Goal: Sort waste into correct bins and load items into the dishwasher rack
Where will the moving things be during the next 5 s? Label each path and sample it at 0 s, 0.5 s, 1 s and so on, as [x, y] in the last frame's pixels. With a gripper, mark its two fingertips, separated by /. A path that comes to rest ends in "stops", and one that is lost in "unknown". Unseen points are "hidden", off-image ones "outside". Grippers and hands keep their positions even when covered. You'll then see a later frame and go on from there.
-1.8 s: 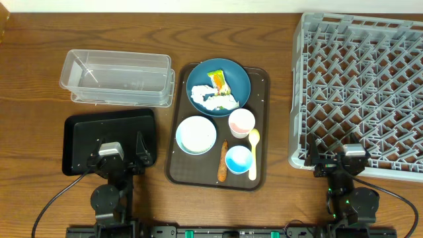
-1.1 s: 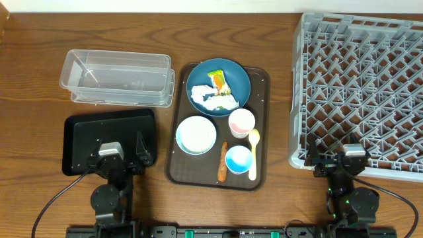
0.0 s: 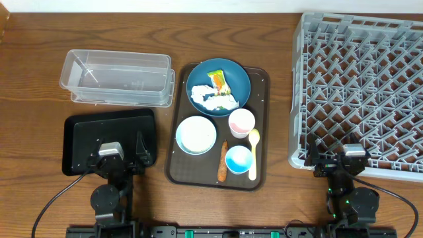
large crumpled white napkin: [221, 102] [221, 102] [221, 102] [221, 102] [221, 102] [221, 102] [221, 102] [222, 102] [222, 100] [217, 86] [211, 72]
yellow-green snack wrapper: [219, 83] [219, 83] [219, 83] [219, 83] [219, 83] [219, 83] [219, 83] [219, 83] [219, 85] [216, 89] [213, 93]
robot's left gripper: [104, 139]/[139, 133] [105, 139]/[139, 133] [108, 139]/[142, 133] [121, 143]/[154, 136] [120, 134]/[153, 126] [166, 103]/[197, 106] [194, 90]/[216, 95] [201, 97]/[218, 101] [204, 103]/[217, 107] [211, 103]/[212, 103] [190, 76]/[191, 76]

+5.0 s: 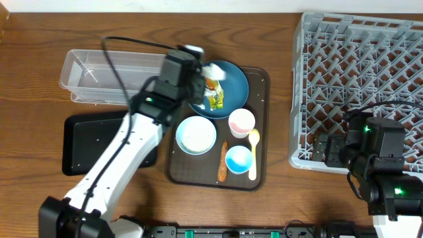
large crumpled white napkin: [211, 72] [193, 75] [174, 78] [155, 81] [155, 81] [155, 81] [155, 81] hidden [155, 81] stops
robot's left gripper: [190, 76]/[191, 76] [133, 64]/[135, 64] [133, 72]/[153, 70] [181, 82]/[209, 87] [195, 92]/[217, 99] [201, 97]/[208, 99] [203, 90]/[203, 91] [163, 68]/[164, 68] [118, 70]/[120, 69] [120, 76]/[127, 75] [115, 77]/[133, 74]

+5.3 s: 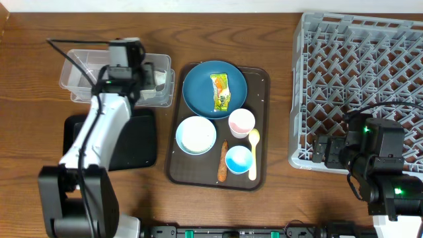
yellow-green snack wrapper: [221, 92] [221, 92] [221, 92] [224, 92] [227, 92] [215, 77] [183, 56] [157, 71] [139, 79] hidden [139, 79]
robot's left gripper: [133, 71]/[152, 70] [192, 87]/[211, 91] [203, 98]/[222, 100] [208, 102]/[227, 104] [218, 101]/[219, 102] [211, 93]/[212, 93] [149, 65]/[150, 65] [114, 74]/[129, 70] [143, 95]/[163, 91] [199, 109]/[223, 114] [215, 117]/[238, 125]

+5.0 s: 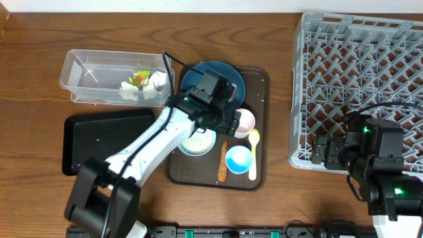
pink cup: [241, 123] [236, 126] [232, 107] [241, 104] [247, 111] [257, 115] [260, 113] [260, 112] [262, 112] [263, 112] [282, 113]
robot's left gripper: [215, 116]/[238, 125] [225, 123]/[227, 124] [219, 104]/[220, 104] [230, 103]/[231, 103] [239, 109]/[239, 109] [249, 115]/[249, 115] [251, 112]/[251, 112] [251, 112]/[251, 112] [251, 112]/[251, 112] [255, 114]/[255, 114] [252, 112]/[255, 111]
robot's right gripper: [312, 140]/[348, 143] [312, 141]/[348, 144] [318, 138]/[354, 144] [272, 147]/[289, 127] [268, 140]/[278, 109] [269, 131]/[278, 99] [259, 135]/[265, 103] [260, 131]/[265, 106] [260, 130]/[265, 103] [258, 128]/[263, 106] [258, 132]/[265, 114]

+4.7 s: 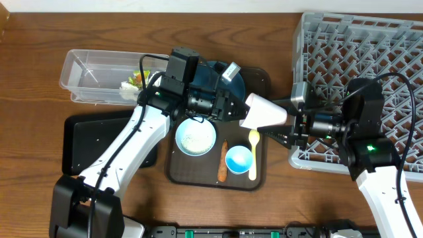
pink cup: [264, 112] [299, 113] [334, 113] [362, 114] hidden hidden hidden hidden [422, 135] [420, 138] [419, 140]
robot's left gripper: [255, 114]/[255, 114] [234, 118]/[241, 116] [175, 116]/[186, 115] [165, 115]/[177, 115] [165, 116]/[177, 115] stops
robot's right gripper: [258, 128]/[263, 107] [263, 125]/[274, 112] [302, 119]/[322, 116] [362, 110]/[386, 117] [407, 117]/outside outside outside outside outside outside [365, 79]/[396, 96]

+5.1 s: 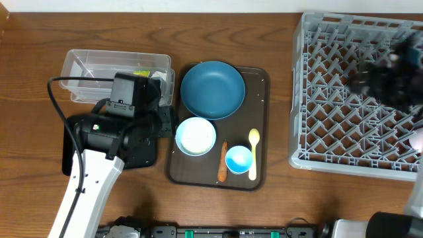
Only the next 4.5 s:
light blue cup: [239, 159] [239, 159] [239, 159] [239, 159] [239, 159] [230, 128] [220, 88] [228, 83] [242, 92] [246, 95]
robot's left gripper: [163, 120]/[177, 120] [182, 137]/[200, 139] [196, 146]/[214, 149] [216, 152]/[233, 158] [222, 159]/[233, 163] [227, 158]/[228, 158] [201, 87]/[202, 87] [217, 84]/[217, 84] [231, 94]/[231, 94] [234, 95]/[234, 95]
robot's right gripper: [344, 81]/[376, 94] [321, 94]/[354, 102] [319, 99]/[351, 107] [319, 99]/[351, 107] [319, 99]/[351, 107] [319, 99]/[351, 107] [305, 101]/[332, 102] [266, 119]/[269, 94] [256, 112]/[254, 77] [247, 108]/[244, 82]

